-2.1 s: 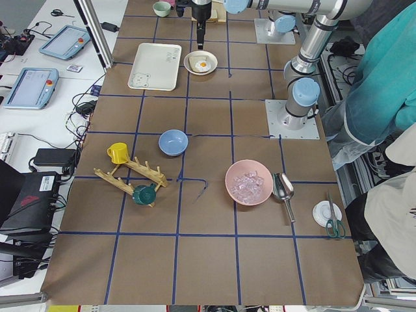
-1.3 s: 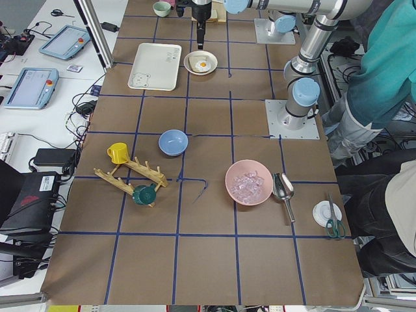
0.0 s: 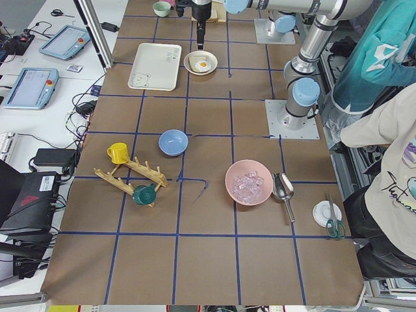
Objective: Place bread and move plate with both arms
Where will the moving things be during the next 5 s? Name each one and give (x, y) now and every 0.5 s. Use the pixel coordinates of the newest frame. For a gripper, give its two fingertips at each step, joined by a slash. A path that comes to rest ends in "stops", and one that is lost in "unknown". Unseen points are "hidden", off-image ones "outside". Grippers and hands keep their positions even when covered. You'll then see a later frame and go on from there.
robot's right gripper: outside outside (203, 0)/outside (214, 12)/(214, 1) (219, 19)/(220, 7) (217, 21)/(217, 10) (218, 21)/(217, 10) (218, 20)/(217, 11) (217, 21)/(216, 12) (217, 20)/(217, 13) (217, 18)/(217, 16)

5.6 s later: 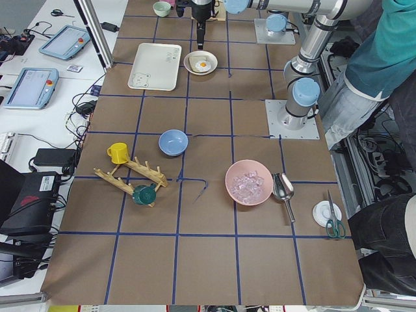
plain bread slice: hidden hidden hidden (195, 30) (198, 42) (199, 48) (200, 54) (201, 58) stops
robot's right gripper: (214, 17)/(214, 16) (207, 12)/(207, 11) (202, 14)/(202, 13) (206, 29)/(206, 28) (211, 46)/(210, 45) (212, 53)/(212, 52) (212, 56)/(212, 54) (208, 56)/(208, 47) (198, 36)/(199, 25) (191, 3)/outside outside

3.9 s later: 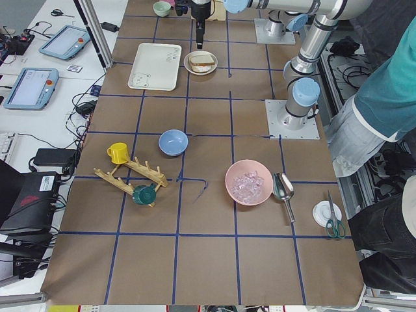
cream plate with egg toast: (200, 63) (200, 63) (200, 63) (200, 63) (200, 63) (200, 63) (200, 63) (200, 63) (198, 62) (182, 58) (167, 55)
robot's left gripper: (200, 49)/(201, 36) (200, 50)/(201, 37) (201, 55)/(202, 41) (204, 75)/(204, 61) (208, 84)/(205, 70) (207, 83)/(205, 72) (208, 81)/(205, 72) (206, 78)/(206, 75) (203, 75)/(203, 75) (193, 71)/(193, 70) (172, 68)/(171, 67)
robot's right gripper: (200, 39)/(201, 28) (191, 7)/outside outside outside outside stops

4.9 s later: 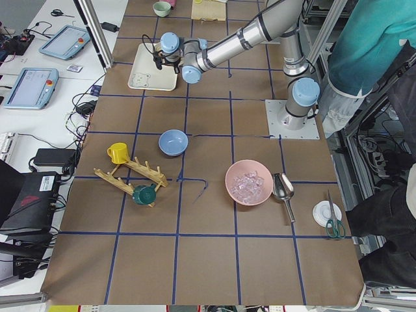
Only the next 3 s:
cream plate with egg toast: (168, 55) (162, 58) (156, 62) stops
robot's left gripper: (175, 68)/(175, 67) (160, 73)/(160, 72) (160, 79)/(159, 77) (163, 75)/(159, 62) (177, 58)/(172, 44) (202, 44)/(199, 30) (204, 44)/(203, 31)

